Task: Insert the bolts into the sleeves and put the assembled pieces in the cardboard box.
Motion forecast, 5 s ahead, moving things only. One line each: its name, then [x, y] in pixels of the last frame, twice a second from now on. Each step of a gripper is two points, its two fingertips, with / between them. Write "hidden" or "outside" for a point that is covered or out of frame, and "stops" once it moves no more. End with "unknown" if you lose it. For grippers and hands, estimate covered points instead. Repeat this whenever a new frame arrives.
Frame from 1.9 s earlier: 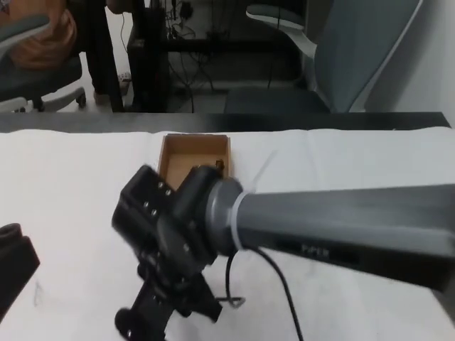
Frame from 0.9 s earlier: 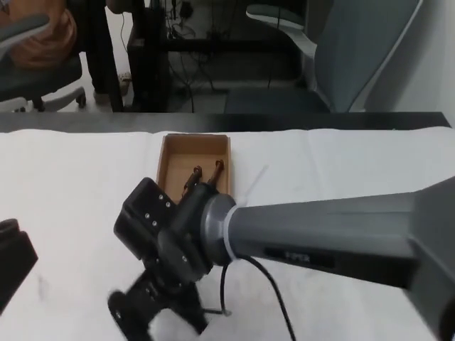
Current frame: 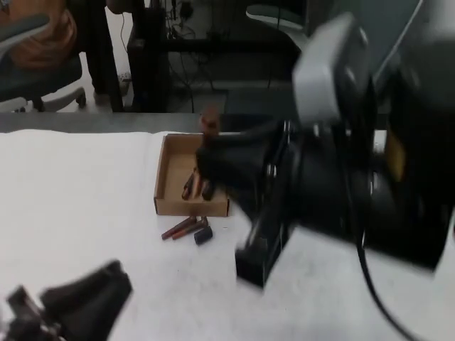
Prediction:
rusty bolt: [203, 154] [176, 202] [166, 228] [167, 241] [162, 248] [154, 252] [168, 173] [184, 120] [196, 138] [208, 156] [213, 163]
black sleeve: [112, 272] [145, 266] [161, 264] [164, 266] [161, 261] [154, 252] [169, 166] [184, 119] [196, 137] [208, 155] [213, 163]
left gripper: [124, 281]/[109, 270] [155, 273]/[140, 262] [169, 272]/[154, 260] [171, 274]/[157, 262] [169, 266]/[155, 253] [163, 249]/[149, 236] [178, 162]/[166, 154] [188, 121]/[179, 114] [163, 82]/[154, 74] [137, 43]/[129, 34] [132, 62]/[124, 53]
right gripper: [200, 158]/[210, 143] [172, 207]/[181, 191] [161, 235]/[171, 219] [162, 248]/[172, 234] [160, 243]/[180, 220] [156, 227]/[193, 188] [198, 319]/[223, 260] [208, 334]/[218, 290] outside outside outside

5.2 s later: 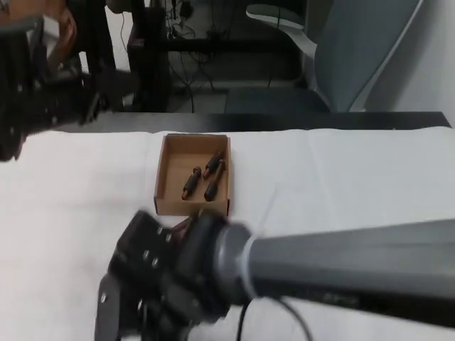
rusty bolt: [179, 227] [179, 227] [179, 227] [179, 227] [179, 227] [179, 227] [188, 248] [197, 268] [204, 284] [208, 294] [207, 292]
black sleeve: hidden hidden hidden hidden hidden [289, 103] [286, 87] [283, 71] [282, 64] [283, 69] [280, 73]
rusty bolt: [191, 229] hidden [191, 229] [191, 229] [191, 229] [191, 229] [200, 248] [210, 266] [218, 283] [223, 296] [223, 295]
black sleeve: hidden [203, 235] [203, 235] [203, 235] [203, 235] [203, 235] [213, 254] [222, 272] [227, 283] hidden hidden
left gripper: [136, 85]/[127, 75] [164, 160]/[149, 148] [193, 205]/[177, 193] [197, 234]/[183, 221] [198, 229]/[187, 219] [196, 236]/[182, 222] [204, 256]/[191, 243] [212, 276]/[201, 264] [218, 291]/[207, 280] [221, 298]/[209, 289] [224, 295]/[214, 286]
right gripper: outside [207, 163]/[214, 148] [262, 118]/[270, 104] [270, 117]/[278, 102] [280, 143]/[287, 127] [285, 117]/[294, 101] [281, 102]/[290, 86] [276, 87]/[285, 71] [274, 80]/[284, 64] [275, 85]/[285, 69] [272, 88]/[282, 72]

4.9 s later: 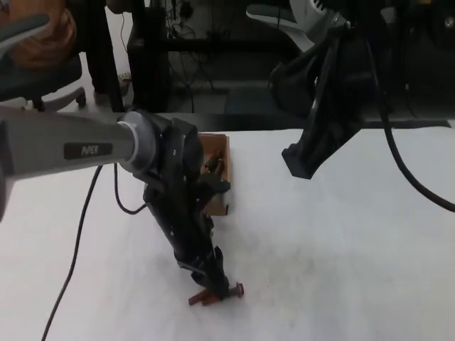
rusty bolt: [207, 293] [207, 291] [208, 290] [212, 268] [205, 149] [163, 98] [148, 103] [152, 123] [160, 126] [168, 135] [177, 166]
black sleeve: [280, 75] [278, 69] [275, 63] [274, 63] [275, 63] [252, 125] [214, 167] [182, 184] [180, 185] [183, 173] [176, 168]
left gripper: [224, 296]/[214, 286] [223, 293]/[215, 284] [225, 290]/[216, 281] [223, 276]/[215, 266] [216, 151]/[206, 143] [171, 87]/[159, 74] [152, 86]/[139, 72] [152, 106]/[137, 92] [157, 106]/[142, 94] [164, 117]/[149, 103] [176, 149]/[161, 136]
right gripper: [272, 89]/[282, 73] [270, 83]/[280, 68] [268, 78]/[277, 63] [267, 78]/[277, 63] [268, 78]/[277, 63] [245, 141]/[255, 125] [205, 184]/[218, 167] [173, 202]/[188, 184] [171, 203]/[186, 185] [173, 190]/[188, 172] [166, 189]/[181, 168]

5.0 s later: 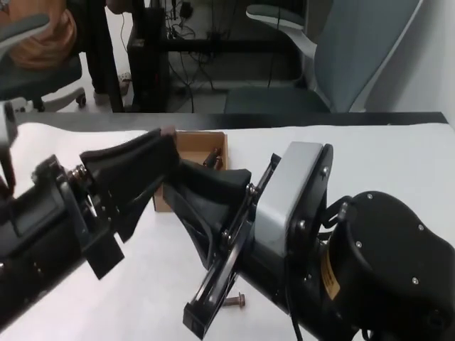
rusty bolt: [177, 166] [175, 168] [225, 143] [219, 121] [213, 98] [207, 88] [203, 125] [199, 162] [198, 172] stops
black sleeve: [176, 168] [171, 158] [222, 131] [216, 111] [211, 91] [205, 84] [201, 121] [197, 160] [196, 170] stops
left gripper: [176, 149]/[161, 136] [188, 167]/[159, 148] [157, 234]/[150, 200] outside outside outside outside outside outside outside outside
right gripper: [166, 189]/[181, 168] [166, 171]/[179, 151] [214, 139]/[227, 126] [209, 118]/[221, 106] [205, 97]/[215, 87] [200, 88]/[210, 80] [197, 125]/[208, 117] [190, 140]/[215, 129] outside outside outside

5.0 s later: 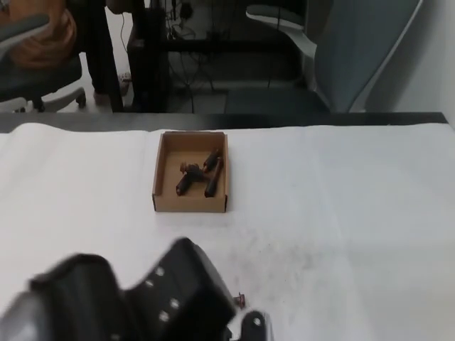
black sleeve: hidden hidden hidden hidden hidden hidden [98, 151] [7, 124] hidden hidden hidden
left gripper: outside outside outside outside outside [274, 326]/[259, 319] [106, 180]/[94, 158] [28, 155]/[11, 135] outside outside outside
right gripper: outside [387, 61]/[424, 21] [400, 61]/[439, 19] [411, 60]/[451, 18] [414, 58]/[454, 17] [383, 134]/[422, 94] [286, 207]/[308, 175] [240, 206]/[234, 160] [244, 261]/[228, 215] [249, 317]/[222, 270] [250, 316]/[230, 283]

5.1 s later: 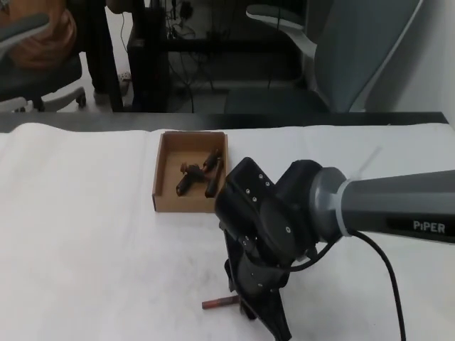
rusty bolt: [224, 302] [221, 303] [228, 181] [238, 138] [219, 176] [205, 152] [197, 158] [200, 157] [202, 155] [203, 161] [204, 184]
black sleeve: hidden hidden hidden [154, 238] [193, 227] hidden hidden hidden hidden [195, 208] [198, 205]
left gripper: outside outside outside [163, 262]/[149, 242] [203, 244]/[186, 230] [210, 249]/[193, 232] [204, 245]/[188, 229] [205, 240]/[189, 225] [205, 236]/[189, 221] [205, 228]/[188, 214] [207, 221]/[191, 207]
right gripper: [250, 315]/[232, 286] [242, 313]/[231, 294] [235, 176]/[235, 161] [238, 125]/[244, 111] [207, 149]/[223, 136] [192, 126]/[212, 112] [184, 131]/[203, 117] [187, 129]/[207, 115] [189, 127]/[210, 113] [189, 133]/[211, 119] [188, 162]/[210, 145]

